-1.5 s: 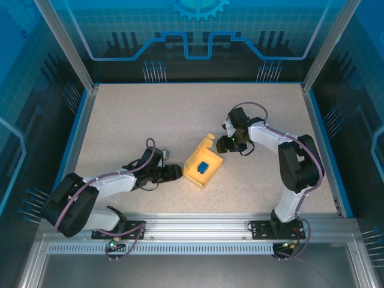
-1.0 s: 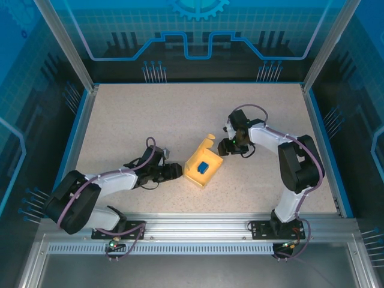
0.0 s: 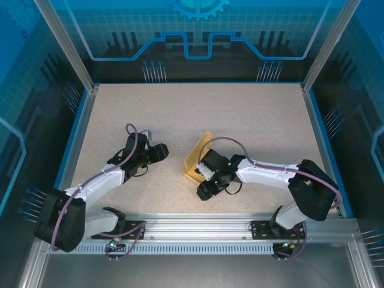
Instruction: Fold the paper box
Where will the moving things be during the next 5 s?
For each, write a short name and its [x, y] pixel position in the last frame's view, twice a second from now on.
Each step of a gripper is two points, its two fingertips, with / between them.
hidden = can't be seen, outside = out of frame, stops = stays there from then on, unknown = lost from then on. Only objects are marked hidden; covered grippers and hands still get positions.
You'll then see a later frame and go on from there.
yellow paper box: [202, 161] [200, 156] [198, 152] [197, 149] [197, 149] [197, 149] [197, 148] [196, 146] [196, 140] [198, 140] [200, 144]
small blue block: hidden hidden hidden hidden [199, 158] [199, 158] [198, 157] [197, 156] [196, 151] stops
robot's left gripper: [154, 153]/[165, 150] [151, 151]/[162, 148] [146, 151]/[157, 147] [155, 150]/[166, 149] [164, 146]/[176, 149] [172, 139]/[182, 142] [176, 141]/[179, 142] [178, 140]/[178, 140] [178, 134]/[178, 134] [180, 135]/[180, 135] [181, 141]/[181, 141]
robot's right gripper: [202, 196]/[209, 190] [189, 187]/[197, 182] [179, 178]/[187, 174] [196, 158]/[205, 152] [218, 142]/[230, 135] [215, 140]/[222, 136] [214, 140]/[218, 138] [215, 137]/[215, 137] [213, 131]/[213, 131] [212, 130]/[212, 130] [212, 134]/[213, 134]

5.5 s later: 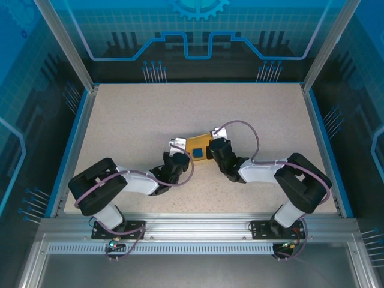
yellow paper box: [200, 149] [198, 152] [196, 153] [196, 153] [196, 154] [196, 154] [197, 154] [198, 155] [199, 156] stops
robot's left gripper: [180, 146]/[181, 146] [181, 153]/[185, 154] [174, 154]/[183, 157] [165, 151]/[178, 155] [179, 131]/[191, 134] [188, 137]/[199, 142] [188, 143]/[198, 147] [189, 148]/[199, 153] [190, 152]/[200, 156] [190, 156]/[200, 159] [187, 148]/[198, 151]
robot's right gripper: [213, 140]/[213, 140] [213, 146]/[213, 146] [213, 147]/[214, 147] [214, 147]/[214, 147] [214, 148]/[214, 147] [214, 148]/[215, 148] [215, 155]/[221, 154] [217, 159]/[226, 154] [213, 150]/[223, 147] [214, 156]/[224, 154] [217, 154]/[227, 150]

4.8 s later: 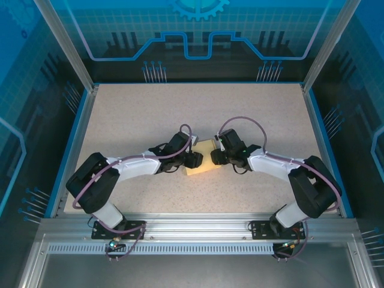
yellow paper box: [201, 157] [200, 157] [199, 157] [201, 156] [203, 155] stops
robot's left gripper: [190, 155]/[199, 158] [176, 140]/[188, 141] [185, 141]/[194, 141] [187, 155]/[196, 154] [189, 155]/[196, 154] [189, 154]/[196, 154] [191, 155]/[198, 153] [194, 156]/[202, 154] [195, 156]/[203, 154] [194, 156]/[203, 154] [177, 156]/[188, 155]
robot's right gripper: [215, 156]/[224, 153] [218, 161]/[228, 156] [207, 181]/[216, 176] [210, 163]/[219, 161] [210, 159]/[218, 159] [206, 157]/[213, 159] [208, 152]/[213, 153] [210, 153]/[216, 154] [206, 149]/[211, 150] [204, 149]/[209, 150] [199, 147]/[204, 148]

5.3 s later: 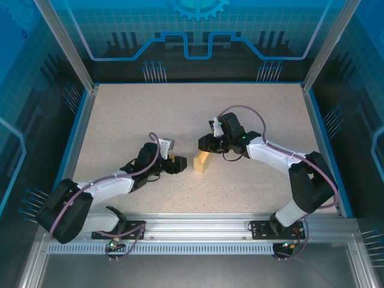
yellow paper box: [205, 154] [205, 154] [205, 154] [205, 153] [203, 150] [202, 146] [203, 147] [203, 148] stops
robot's left gripper: [175, 157]/[186, 160] [189, 160]/[200, 170] [195, 156]/[205, 165] [197, 156]/[204, 163] [191, 154]/[196, 159] [189, 148]/[193, 154] [188, 150]/[191, 156] [188, 150]/[191, 156] [190, 149]/[193, 155] stops
robot's right gripper: [199, 146]/[203, 147] [198, 146]/[203, 147] [198, 146]/[203, 147] [199, 146]/[204, 147] [206, 139]/[214, 138] [216, 134]/[223, 127] [218, 135]/[223, 127] [218, 132]/[219, 130] [219, 132]/[219, 132] [222, 135]/[222, 135] [221, 135]/[222, 135]

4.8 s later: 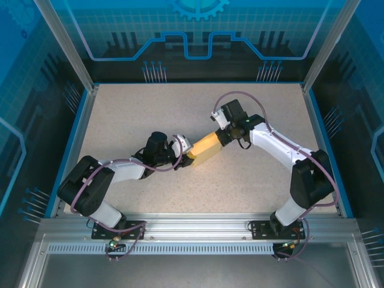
robot's left gripper: [191, 150]/[195, 156] [191, 150]/[195, 156] [190, 145]/[196, 155] [184, 145]/[193, 154] [188, 147]/[195, 151] [189, 150]/[193, 152] [190, 150]/[191, 151] [193, 148]/[193, 149] [195, 144]/[196, 144] stops
robot's right gripper: [221, 135]/[221, 135] [222, 137]/[222, 137] [223, 138]/[223, 137] [225, 138]/[225, 138] stops

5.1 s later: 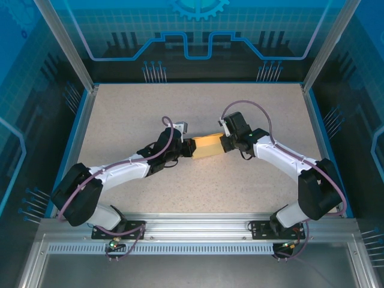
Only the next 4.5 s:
robot's left gripper: [194, 143]/[195, 143] [193, 143]/[194, 143] [193, 145]/[193, 144] [190, 150]/[194, 150] [181, 145]/[193, 147] [183, 138]/[194, 138] [185, 143]/[194, 142] [186, 146]/[195, 145] stops
robot's right gripper: [227, 139]/[227, 139] [226, 140]/[227, 140] [227, 140]/[227, 140] [226, 141]/[227, 141] [226, 141]/[227, 141] [226, 141]/[227, 141] [226, 142]/[227, 141] [224, 146]/[231, 143] [223, 134]/[232, 132] [222, 137]/[227, 136]

